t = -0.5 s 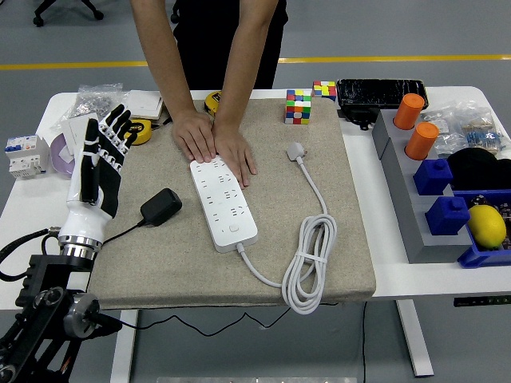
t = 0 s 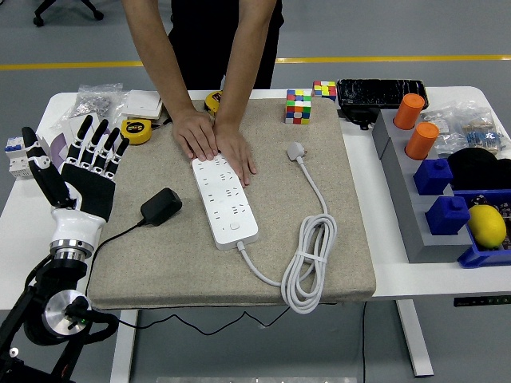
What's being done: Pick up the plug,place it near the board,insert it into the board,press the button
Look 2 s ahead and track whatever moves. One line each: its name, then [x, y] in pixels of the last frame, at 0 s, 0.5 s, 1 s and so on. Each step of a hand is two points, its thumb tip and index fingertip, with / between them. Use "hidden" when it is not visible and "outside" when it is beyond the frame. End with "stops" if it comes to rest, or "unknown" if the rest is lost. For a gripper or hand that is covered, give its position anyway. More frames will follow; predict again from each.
black and white robot hand: [26, 129]/[89, 117] [35, 127]/[97, 117] stops
human hand on the left: [214, 136]/[216, 154] [214, 136]/[216, 154] [151, 53]/[145, 58] outside outside
human hand on the right: [220, 157]/[242, 187] [220, 157]/[244, 187] [212, 76]/[224, 90] outside outside

